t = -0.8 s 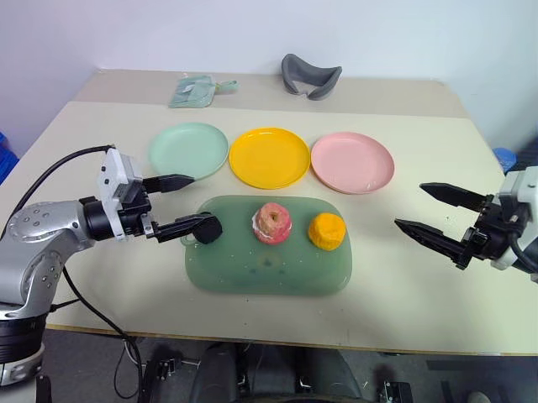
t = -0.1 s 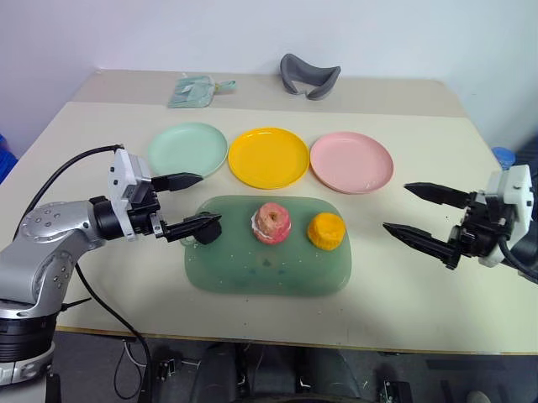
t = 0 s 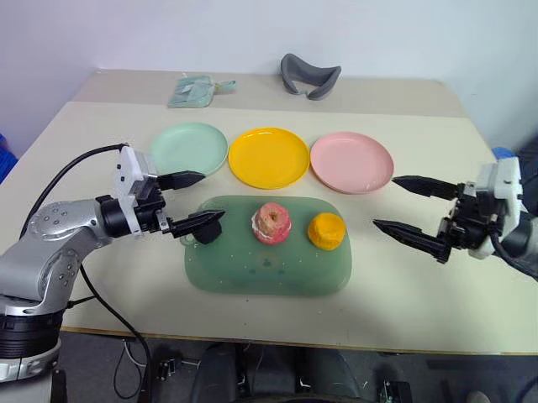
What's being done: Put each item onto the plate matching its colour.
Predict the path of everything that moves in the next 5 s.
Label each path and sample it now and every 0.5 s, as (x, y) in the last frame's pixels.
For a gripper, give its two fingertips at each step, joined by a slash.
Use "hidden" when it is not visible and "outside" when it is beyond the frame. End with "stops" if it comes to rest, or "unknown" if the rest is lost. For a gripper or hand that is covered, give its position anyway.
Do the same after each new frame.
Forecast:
dark green lump: (205, 228) (205, 228) (205, 226) (197, 202) (185, 163) (182, 157) (182, 165) stops
left gripper: (206, 175)/(225, 212) (206, 195)/(227, 225) (205, 206)/(226, 230) (193, 191)/(213, 208) (173, 153)/(194, 162) (169, 145)/(192, 150) (158, 133)/(194, 127) (208, 145)/(237, 167) (201, 185)/(216, 222) (198, 208)/(205, 254) (201, 206)/(209, 251)
right gripper: (392, 180)/(372, 222) (325, 177)/(322, 227) (313, 178)/(310, 228) (306, 176)/(302, 226) (304, 155)/(292, 201) (296, 117)/(272, 155) (296, 118)/(269, 157) (303, 158)/(280, 196) (286, 179)/(266, 214) (275, 196)/(256, 227) (276, 198)/(258, 225)

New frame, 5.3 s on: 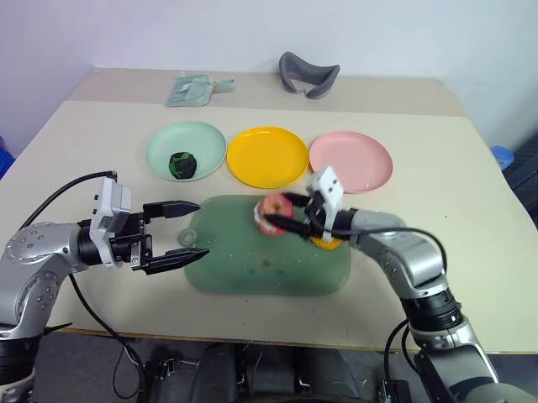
pink-red apple: (274, 214) (347, 137) (355, 152) (361, 153) stops
yellow-orange lump: (327, 231) (322, 229) (322, 229) (327, 230) (327, 230) (327, 229) (319, 216) (284, 163) (271, 154) (271, 158) (272, 162)
left gripper: (201, 207)/(210, 250) (221, 191)/(240, 228) (220, 191)/(242, 226) (233, 192)/(251, 228) (237, 197)/(250, 235) (235, 211)/(242, 254) (230, 205)/(240, 244) (207, 176)/(236, 196) (190, 175)/(225, 189) (192, 181)/(223, 202) (192, 187)/(219, 214)
right gripper: (280, 195)/(263, 217) (356, 124)/(338, 130) (358, 139)/(338, 144) (370, 164)/(346, 184) (342, 215)/(324, 243) (336, 211)/(316, 237) (329, 202)/(306, 224) (295, 152)/(270, 171) (295, 149)/(269, 164) (364, 174)/(333, 190) (427, 202)/(391, 220)

